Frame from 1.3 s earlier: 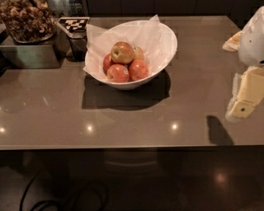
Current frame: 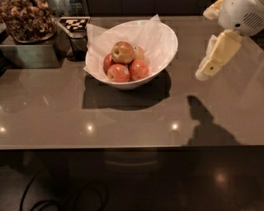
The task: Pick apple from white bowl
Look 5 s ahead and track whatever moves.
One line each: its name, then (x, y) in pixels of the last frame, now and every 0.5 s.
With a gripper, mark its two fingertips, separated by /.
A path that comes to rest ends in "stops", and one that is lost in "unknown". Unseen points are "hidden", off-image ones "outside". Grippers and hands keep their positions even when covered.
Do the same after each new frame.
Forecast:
robot gripper: (200, 77)/(205, 14) (183, 68)/(188, 13) (167, 59)/(170, 12) (157, 57)/(157, 21) (145, 59)/(143, 27) (135, 60)/(131, 31) (129, 61)/(125, 32) (123, 62)/(118, 34) (120, 65)/(114, 38) (119, 67)/(114, 42) (120, 68)/(117, 43)

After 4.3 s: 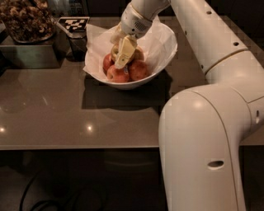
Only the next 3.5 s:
red-yellow apple: (123, 53) (122, 52) (122, 52) (122, 52) (123, 52) (126, 51) (133, 48) (141, 44)
robot gripper: (118, 67)/(113, 41) (120, 68)/(116, 42) (121, 68)/(117, 43) (120, 68)/(117, 44) (120, 65)/(117, 45) (121, 62)/(120, 44) (128, 58)/(127, 40) (135, 54)/(133, 36)

